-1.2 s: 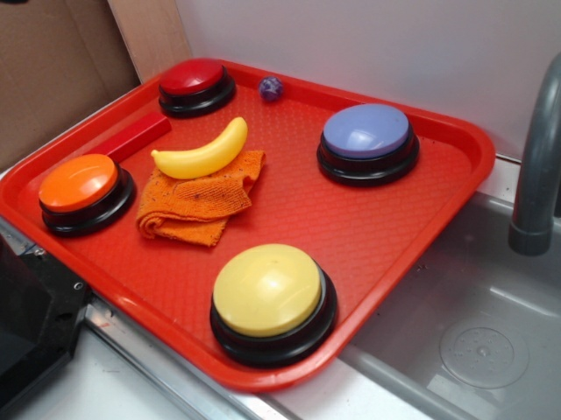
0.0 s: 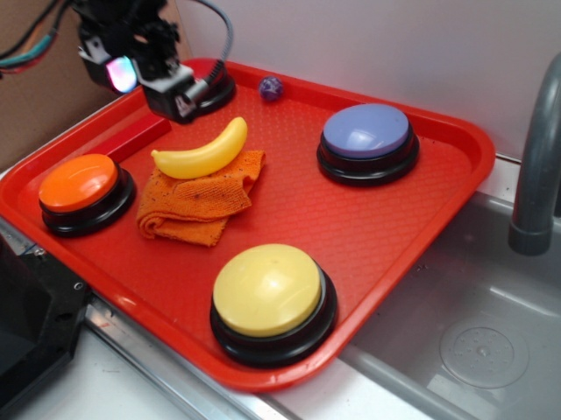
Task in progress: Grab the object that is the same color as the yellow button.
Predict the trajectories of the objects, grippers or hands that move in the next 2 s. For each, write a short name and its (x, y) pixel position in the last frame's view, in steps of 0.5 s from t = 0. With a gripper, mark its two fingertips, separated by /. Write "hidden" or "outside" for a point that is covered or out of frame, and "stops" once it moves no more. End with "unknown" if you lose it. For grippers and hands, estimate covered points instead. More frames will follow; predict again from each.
yellow toy banana: (204, 156) (204, 157) (200, 153) (183, 120) (158, 54)
robot's right gripper: (139, 107)/(187, 130) (187, 155)/(236, 179) (210, 180)/(252, 201) (197, 149)/(230, 163) (173, 52)/(209, 60)

